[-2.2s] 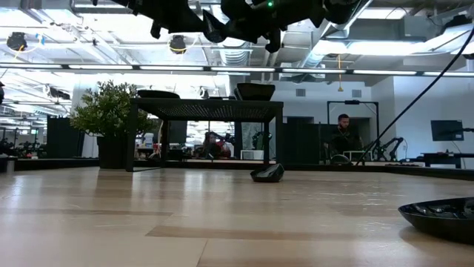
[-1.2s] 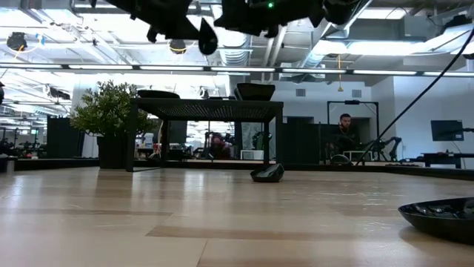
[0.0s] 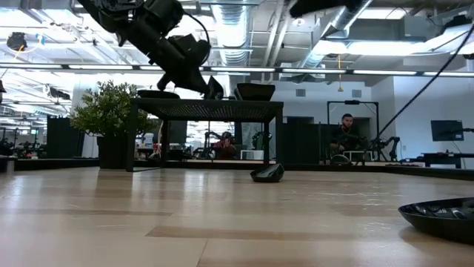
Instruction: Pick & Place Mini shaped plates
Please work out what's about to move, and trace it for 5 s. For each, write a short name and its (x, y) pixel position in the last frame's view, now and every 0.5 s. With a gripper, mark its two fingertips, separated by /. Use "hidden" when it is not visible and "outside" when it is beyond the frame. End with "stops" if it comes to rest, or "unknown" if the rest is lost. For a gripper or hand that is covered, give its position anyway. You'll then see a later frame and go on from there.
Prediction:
black teardrop mini dish: (267, 174) (267, 174) (267, 174) (267, 174) (267, 174) (264, 172) (261, 171) (251, 145) (231, 82) (221, 68) (217, 81)
robot's left gripper: (207, 93)/(207, 93) (204, 94)/(206, 93) (213, 86)/(216, 85) (203, 34)/(202, 32) (182, 67)/(181, 65) (185, 66)/(185, 65) (186, 65)/(186, 64) (186, 65)/(186, 63) (181, 47)/(180, 45) stops
robot's right gripper: outside/(291, 10) (245, 36)/(250, 47) (237, 49)/(245, 58) (241, 75)/(254, 84) (273, 136)/(294, 143) (265, 161)/(287, 170) (264, 178)/(277, 182) (238, 137)/(239, 138) (218, 40)/(218, 40) (222, 75)/(222, 75) (219, 83)/(219, 83)

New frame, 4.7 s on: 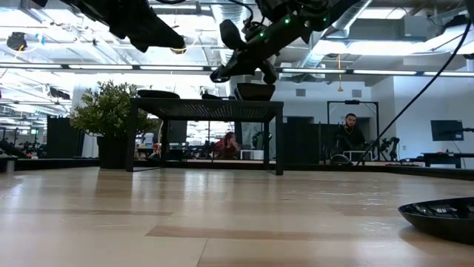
black teardrop mini dish: (220, 75) (215, 85) (212, 93) (212, 95) (212, 96) stops
stack of black square dishes: (256, 92) (256, 92) (264, 89) (269, 89) (274, 90) (278, 90) (278, 90) (269, 91) (259, 91) (255, 91) (251, 93)
robot's right gripper: (222, 75)/(222, 75) (218, 84)/(218, 85) (214, 93)/(216, 94) (212, 87)/(215, 90) (213, 65)/(217, 68) (247, 57)/(248, 57) (315, 81)/(315, 81) (285, 106)/(285, 106) (279, 107)/(279, 107) (274, 100)/(274, 100) (269, 96)/(269, 96)

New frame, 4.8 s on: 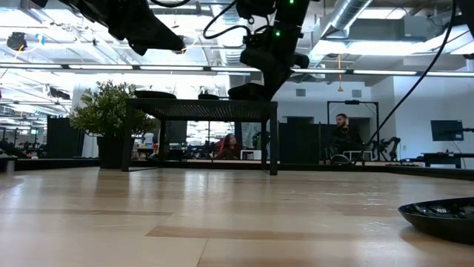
glossy black shallow mini dish: (458, 219) (458, 219) (458, 219) (458, 219) (458, 219) (438, 212) (341, 180) (244, 147) (234, 142) (226, 137) (224, 135)
robot's left gripper: (181, 47)/(180, 45) (181, 48)/(180, 46) (181, 48)/(180, 46) (181, 48)/(180, 46) (181, 48)/(180, 46) (181, 48)/(180, 46) (181, 46)/(180, 44) (201, 65)/(199, 62) (231, 117)/(228, 115) (231, 118)/(227, 115) (221, 131)/(219, 129)
robot's right gripper: (266, 98)/(266, 98) (272, 62)/(272, 62) (358, 45)/(358, 45) (440, 107)/(440, 113) outside outside outside (269, 152)/(270, 153) (257, 153)/(258, 154) (239, 142)/(240, 142) (239, 141)/(239, 141)

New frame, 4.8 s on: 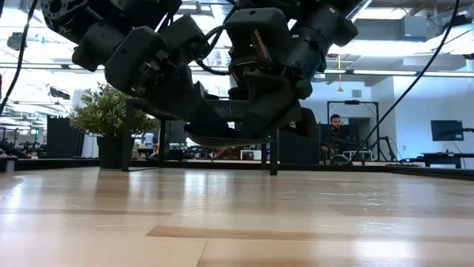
glossy black shallow mini dish: (224, 136) (224, 134) (223, 133) (221, 137) (206, 86) (202, 66) (201, 62) (205, 70) (208, 76) (208, 86) (209, 95)
robot's left gripper: (224, 127)/(221, 125) (220, 130)/(220, 130) (219, 132)/(219, 132) (218, 131)/(218, 131) (213, 107)/(213, 106) (186, 27)/(186, 27) (196, 66)/(197, 65) (204, 62)/(205, 62) (206, 79)/(207, 79) (203, 83)/(205, 82) (205, 82)/(208, 80)
robot's right gripper: (239, 141)/(240, 142) (238, 140)/(239, 141) (231, 137)/(236, 143) (231, 117)/(237, 124) (243, 44)/(247, 49) outside outside (324, 42)/(324, 46) (306, 62)/(306, 66) (305, 59)/(305, 62) (306, 57)/(305, 61)

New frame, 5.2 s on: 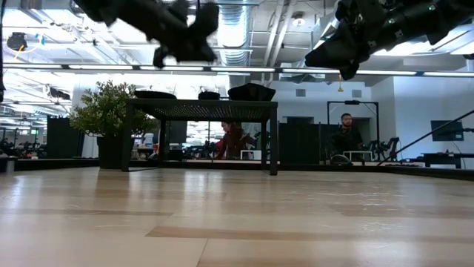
robot's left gripper: (213, 62)/(216, 60) outside (120, 15)/(120, 12) (108, 31)/(108, 28) (110, 41)/(110, 38) (113, 59)/(113, 57) (114, 66)/(114, 63) (115, 72)/(115, 70) (116, 78)/(116, 77) stops
robot's right gripper: (305, 57)/(305, 61) (304, 54)/(304, 58) (329, 14)/(328, 19) (393, 2)/(387, 8) (385, 24)/(380, 29) (385, 26)/(380, 32) stops

